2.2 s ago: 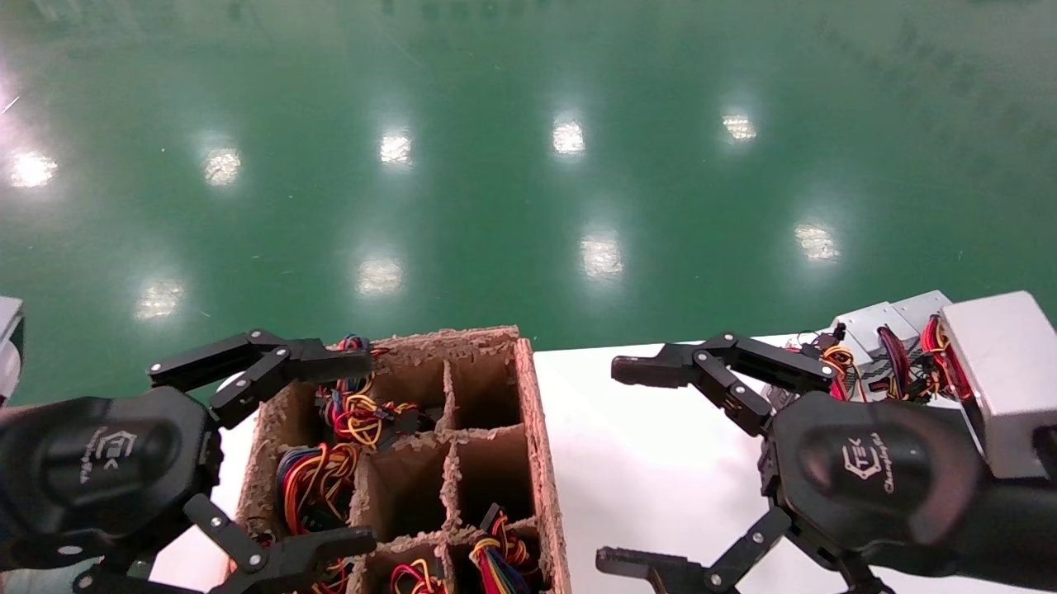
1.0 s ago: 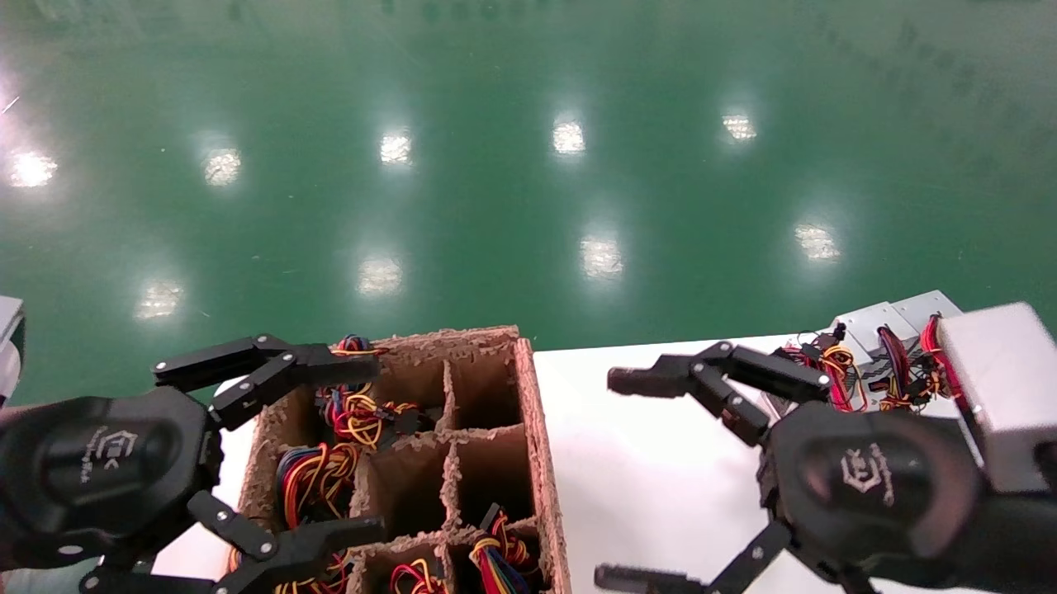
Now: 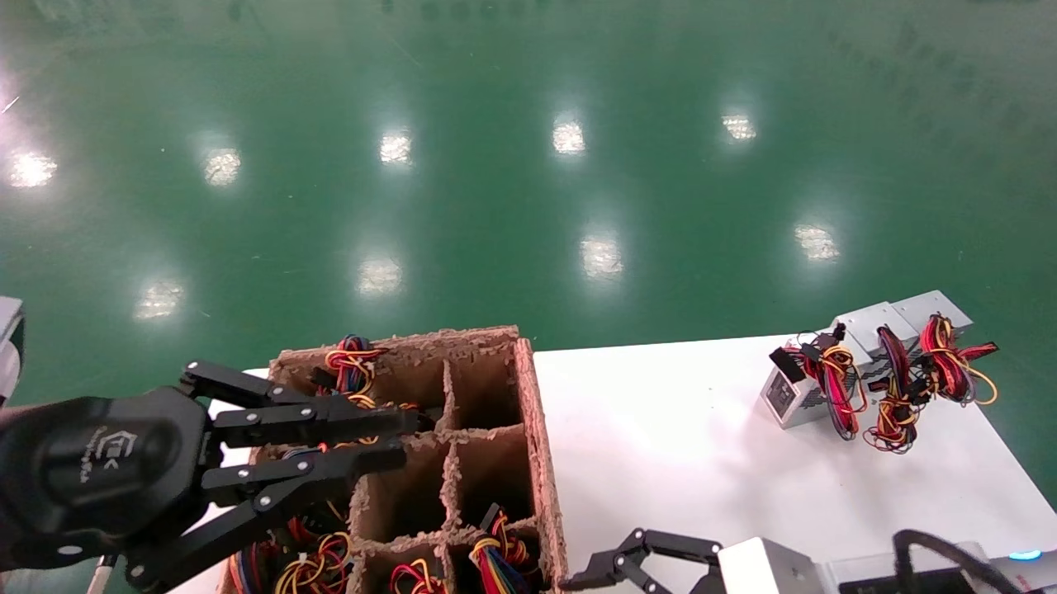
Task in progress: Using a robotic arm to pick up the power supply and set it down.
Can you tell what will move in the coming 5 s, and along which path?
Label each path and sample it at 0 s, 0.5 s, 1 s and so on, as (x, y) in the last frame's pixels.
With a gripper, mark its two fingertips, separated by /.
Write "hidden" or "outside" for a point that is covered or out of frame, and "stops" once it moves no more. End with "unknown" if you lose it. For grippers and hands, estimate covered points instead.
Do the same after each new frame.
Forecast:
grey power supply with coloured cables: hidden hidden hidden hidden hidden hidden (728, 322) (788, 292) (758, 338) (727, 364) (729, 355)
robot's right gripper: outside outside outside outside outside (675, 446)/(670, 427) outside (950, 49)/(950, 49) (843, 196)/(845, 195) (790, 256)/(792, 256) (783, 251)/(785, 252)

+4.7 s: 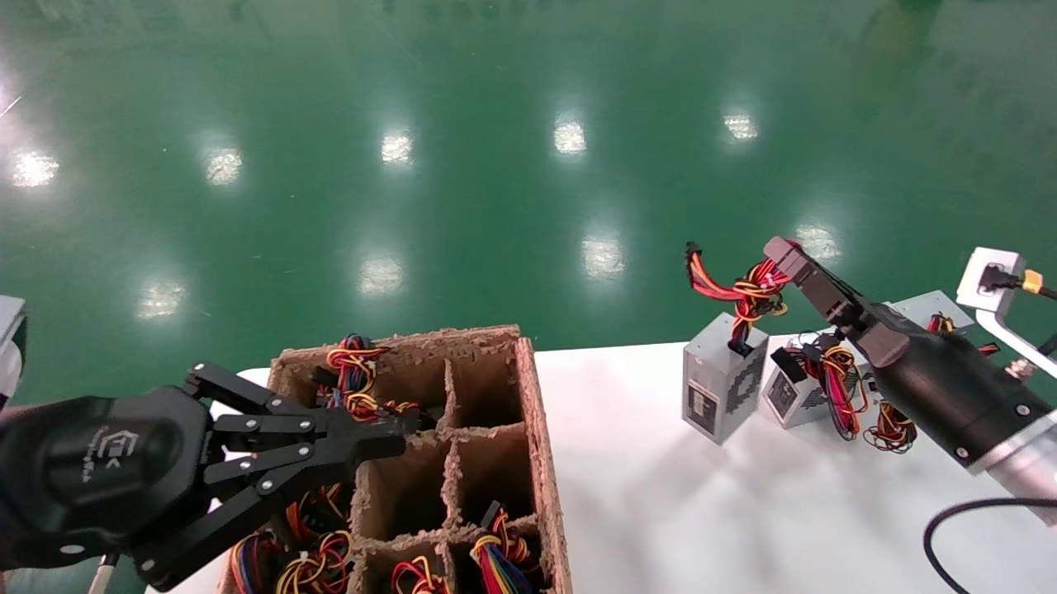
grey power supply with coloured cables: (727, 368) (731, 345) (744, 350) (761, 372) (763, 378) stops
robot's left gripper: (405, 445)/(404, 437) (405, 445)/(404, 437) (405, 445)/(404, 437) (405, 445)/(404, 437) (405, 445)/(404, 437) (405, 445)/(404, 437) (405, 445)/(404, 437) (405, 445)/(404, 437) (405, 445)/(404, 437) (405, 447)/(404, 434) (403, 468)/(400, 417)
robot's right gripper: (782, 256)/(784, 257) (788, 250)/(791, 251) (807, 261)/(810, 262) (828, 284)/(831, 285) (840, 293)/(843, 294) (848, 308)/(851, 309) (858, 305)/(864, 307) (862, 260)/(880, 263) (816, 232)/(846, 223) (744, 264)/(777, 223) (679, 359)/(705, 275)

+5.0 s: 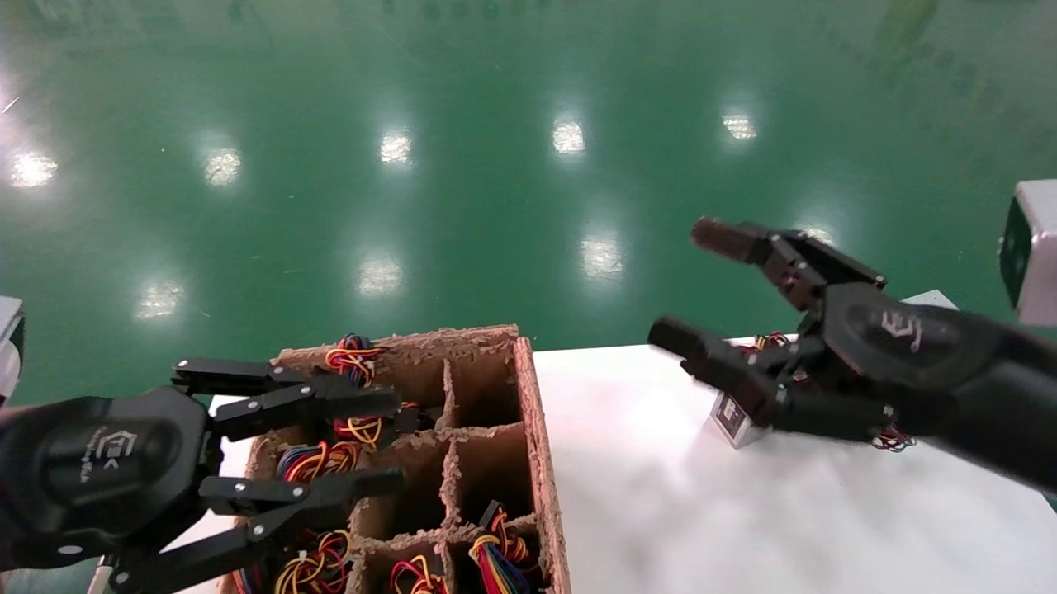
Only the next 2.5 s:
robot's left gripper: (403, 466)/(401, 418) (392, 505)/(388, 389) (376, 534)/(373, 371) stops
robot's right gripper: (683, 350)/(709, 269) (644, 504)/(654, 371) (641, 591)/(640, 432) (641, 575)/(642, 420) stops

